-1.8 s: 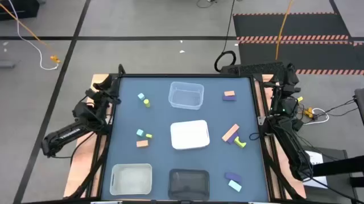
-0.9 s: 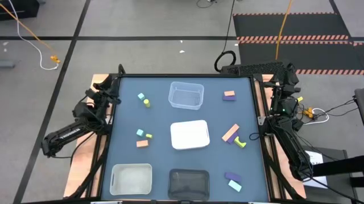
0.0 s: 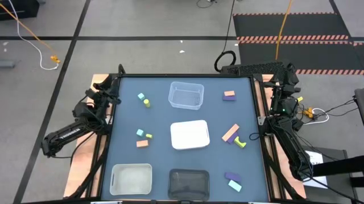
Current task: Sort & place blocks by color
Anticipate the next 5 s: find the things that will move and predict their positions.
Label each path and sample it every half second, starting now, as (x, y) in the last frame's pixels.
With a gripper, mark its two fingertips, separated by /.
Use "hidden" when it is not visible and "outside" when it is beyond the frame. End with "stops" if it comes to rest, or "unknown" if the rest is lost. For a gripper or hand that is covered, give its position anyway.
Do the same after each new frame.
robot's left gripper: (112, 75)/(118, 80) (112, 75)/(118, 80) (112, 75)/(118, 80) (112, 75)/(118, 80) (111, 75)/(116, 79) (116, 78)/(118, 84) (130, 79)/(135, 84) (141, 90)/(147, 94) (142, 94)/(148, 98) (144, 100)/(151, 104) (145, 101)/(150, 104)

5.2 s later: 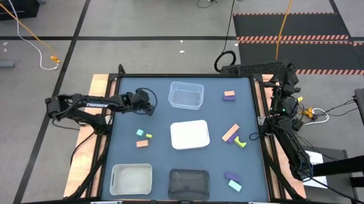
yellow cylinder block: hidden (158, 93) (168, 87) (173, 92) (185, 94) (182, 91) (183, 101) stops
teal cube: hidden hidden hidden (141, 96) (141, 96) (141, 96) hidden (141, 96) (141, 96) (148, 93) (157, 89)
robot's left gripper: (146, 101)/(149, 103) (158, 92)/(161, 94) (167, 85)/(170, 89) (171, 91)/(173, 94) (184, 92)/(187, 95) (178, 86)/(184, 90) (170, 81)/(176, 86) (139, 87)/(146, 90) (137, 92)/(146, 94) (138, 95)/(144, 97) (144, 93)/(149, 94)
robot's right gripper: (278, 69)/(286, 71) (278, 69)/(286, 71) (278, 69)/(286, 71) (278, 69)/(286, 71) (278, 69)/(285, 71) (279, 69)/(285, 71) (259, 73)/(263, 71) (250, 77)/(254, 74) (246, 78)/(251, 75) stops

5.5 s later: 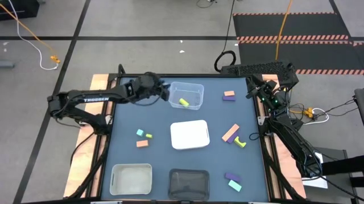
teal cube: (166, 85) (178, 90) (183, 108) hidden hidden (176, 133) stops
purple rectangular block: (229, 97) (229, 97) (229, 97) (229, 97) (229, 97) (229, 97) (229, 97) (229, 97) (229, 98) (228, 97) (218, 96)
robot's left gripper: (166, 81)/(170, 84) (178, 82)/(181, 88) (186, 111)/(188, 117) (186, 120)/(190, 127) (187, 117)/(190, 124) (183, 110)/(185, 118) (177, 101)/(179, 109) (175, 98)/(177, 104) stops
robot's right gripper: (246, 78)/(251, 75) (246, 78)/(251, 76) (244, 80)/(248, 78) (237, 89)/(240, 83) (229, 94)/(232, 87) (226, 94)/(231, 89) (224, 97)/(230, 93) (226, 100)/(232, 95) (227, 102)/(232, 98) (229, 101)/(231, 99) (213, 91)/(214, 89)

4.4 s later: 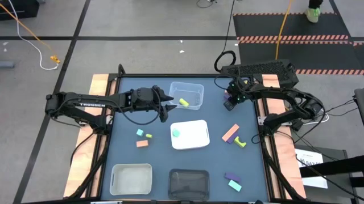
purple rectangular block: (229, 98) (221, 96) (205, 96) (199, 124) (197, 157) (196, 175) (196, 189) stops
robot's left gripper: (174, 99)/(177, 105) (174, 99)/(177, 106) (174, 99)/(177, 106) (174, 99)/(177, 106) (172, 100)/(175, 107) (169, 109)/(172, 115) (158, 122)/(162, 128) (151, 131)/(152, 139) (150, 132)/(151, 140) (150, 136)/(150, 138) (158, 127)/(158, 129)
robot's right gripper: (229, 101)/(231, 99) (217, 93)/(219, 91) (202, 95)/(202, 92) (200, 130)/(198, 127) (197, 161)/(196, 157) (197, 183)/(196, 180) (200, 189)/(197, 180) (201, 190)/(196, 179) (204, 188)/(199, 177) (204, 188)/(199, 177) (202, 185)/(197, 173)

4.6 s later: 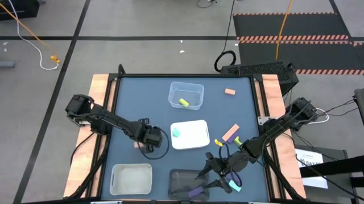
small yellow block: hidden hidden hidden (177, 111) (181, 98) (179, 91) (177, 97) (175, 103) stops
robot's left gripper: (150, 135)/(150, 137) (163, 124)/(164, 126) (178, 114)/(179, 116) (179, 112)/(179, 114) (183, 95)/(185, 97) (180, 88)/(182, 90) (179, 89)/(183, 92) (175, 102)/(179, 108) (140, 124)/(146, 129) (136, 127)/(143, 132) (134, 127)/(140, 132)
robot's right gripper: (204, 188)/(199, 177) (200, 183)/(196, 171) (193, 166)/(192, 154) (190, 155)/(192, 144) (190, 155)/(191, 144) (192, 143)/(196, 132) (193, 141)/(197, 130) (193, 137)/(197, 127) (192, 132)/(197, 122) (192, 132)/(197, 123) (191, 136)/(195, 126)

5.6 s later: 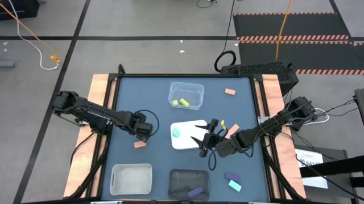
teal cube: hidden hidden hidden hidden hidden (178, 122) (179, 127) (180, 128) (181, 130) (186, 131) (191, 133)
robot's left gripper: (134, 128)/(141, 133) (139, 129)/(145, 133) (138, 130)/(145, 133) (141, 129)/(145, 131) (166, 115)/(169, 119) (179, 118)/(180, 124) (180, 127)/(180, 133) (183, 131)/(182, 136) (184, 125)/(184, 131) (180, 116)/(182, 125) (171, 114)/(175, 122)
robot's right gripper: (191, 136)/(195, 126) (191, 136)/(195, 126) (191, 136)/(195, 126) (191, 136)/(195, 126) (191, 136)/(195, 125) (189, 133)/(194, 123) (180, 137)/(181, 130) (180, 134)/(179, 127) (180, 132)/(180, 129) (180, 125)/(180, 122) (191, 128)/(191, 123)

